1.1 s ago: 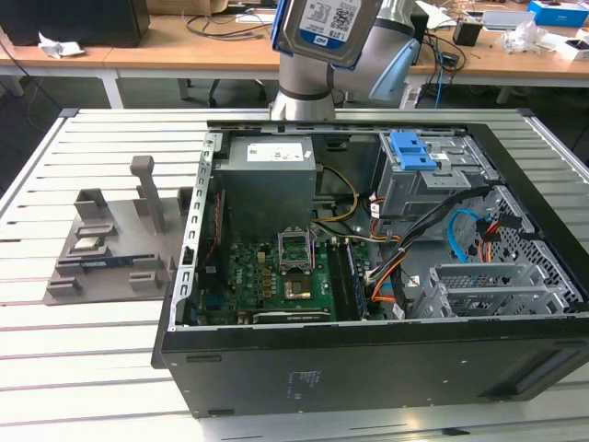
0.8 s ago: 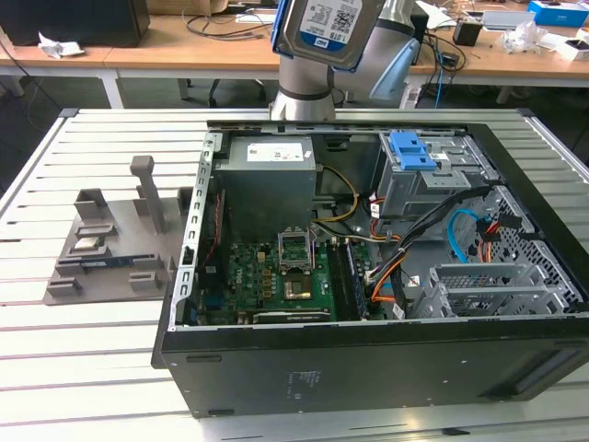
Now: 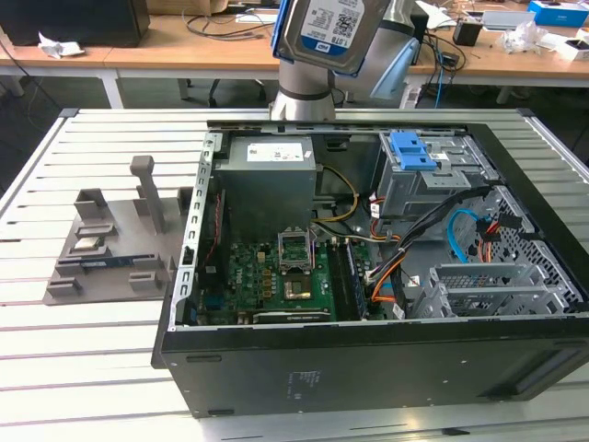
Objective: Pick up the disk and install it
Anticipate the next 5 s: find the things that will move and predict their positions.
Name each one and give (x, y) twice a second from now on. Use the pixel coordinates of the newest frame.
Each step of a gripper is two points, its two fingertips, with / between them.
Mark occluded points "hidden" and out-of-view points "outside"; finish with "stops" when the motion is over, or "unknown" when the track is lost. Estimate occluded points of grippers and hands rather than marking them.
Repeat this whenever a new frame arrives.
hard disk in blue caddy: (334, 6) (336, 7) (337, 8) (338, 10) (340, 12) (342, 14) (344, 16) (346, 19) (348, 23) (351, 27) (353, 31)

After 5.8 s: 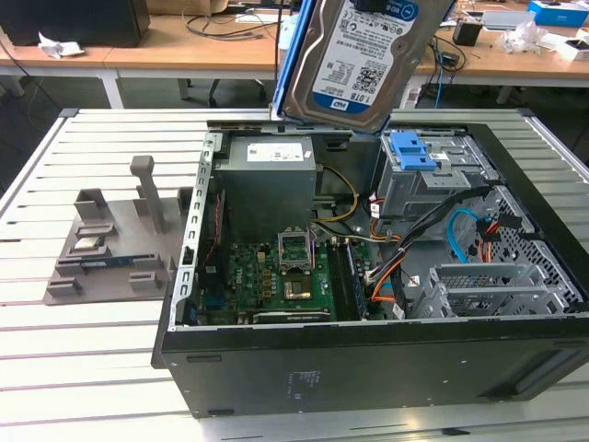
hard disk in blue caddy: (359, 42) (365, 65) (370, 90) (375, 118) (377, 133) (392, 138) (406, 140) (419, 140) (428, 140) (438, 141) (447, 143)
gripper: (366, 2)/(374, 15) (368, 24)/(377, 38) (374, 69)/(384, 87) (375, 90)/(384, 109) (377, 107)/(385, 128) (388, 114)/(398, 134) (406, 115)/(416, 135) (419, 115)/(430, 135) (432, 115)/(444, 135) (440, 115)/(453, 136) (446, 118)/(459, 139)

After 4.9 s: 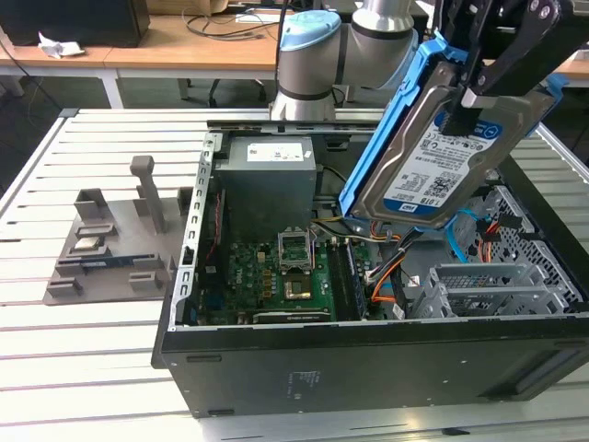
hard disk in blue caddy: (445, 141) (455, 153) (468, 159) (483, 161) (495, 164) (506, 167) (518, 169) (525, 172) (531, 174) (542, 176) (556, 178)
gripper: (445, 117)/(458, 138) (451, 125)/(465, 146) (465, 134)/(480, 156) (482, 137)/(498, 159) (498, 140)/(514, 161) (509, 142)/(526, 164) (517, 145)/(534, 166) (525, 147)/(542, 169) (530, 151)/(547, 172) (537, 154)/(554, 175) (544, 158)/(561, 179)

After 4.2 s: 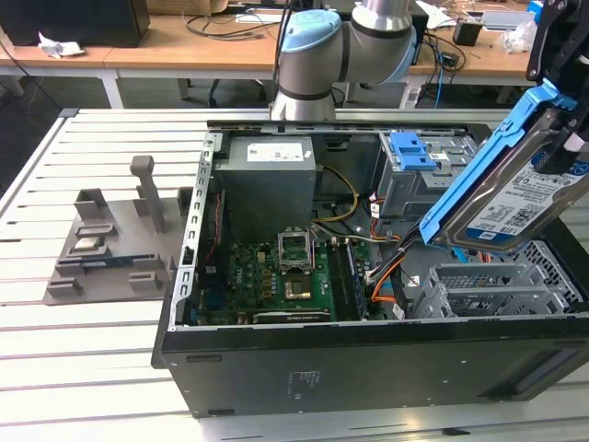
hard disk in blue caddy: (534, 175) (548, 177) (561, 179) (575, 180) (587, 182) (587, 179) (587, 176) (587, 177) (587, 180) (577, 184) (567, 189)
gripper: (532, 152)/(549, 173) (539, 155)/(557, 177) (549, 160)/(566, 181) (566, 160)/(585, 181) (587, 159)/outside outside outside outside outside outside (581, 163)/outside

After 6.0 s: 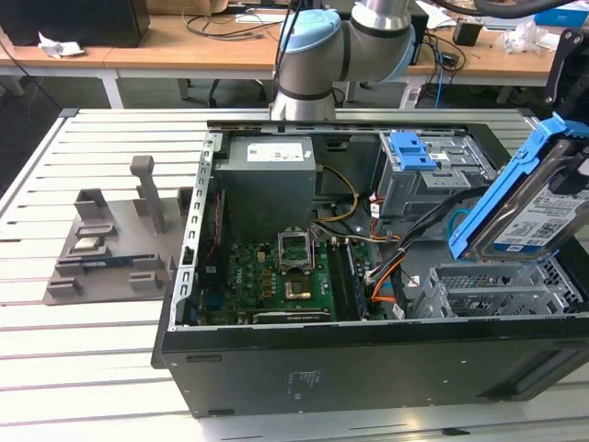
hard disk in blue caddy: (549, 196) (543, 208) (540, 214) (538, 217) (538, 217) (544, 218) (546, 218) (542, 216) (538, 216) (534, 217) (532, 220)
gripper: (542, 172)/(558, 193) (541, 180)/(557, 202) (546, 192)/(563, 215) (538, 193)/(555, 216) (538, 193)/(554, 216) (538, 193)/(554, 216) (547, 193)/(564, 216) (542, 192)/(559, 215) (536, 187)/(551, 209) (533, 191)/(548, 213) (530, 196)/(545, 218)

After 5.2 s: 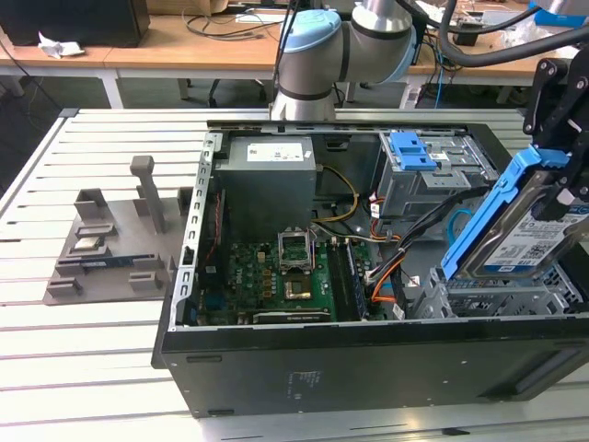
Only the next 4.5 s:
hard disk in blue caddy: (531, 221) (526, 223) (521, 225) (520, 227) (519, 229) (514, 237) (510, 244) (505, 250) (498, 262) (488, 281)
gripper: (529, 197)/(544, 219) (523, 198)/(538, 221) (517, 199)/(532, 221) (517, 201)/(532, 223) (516, 204)/(531, 226) (512, 210)/(526, 232) (507, 218)/(521, 239) (502, 225)/(515, 247) (496, 234)/(508, 255) (496, 234)/(508, 256)

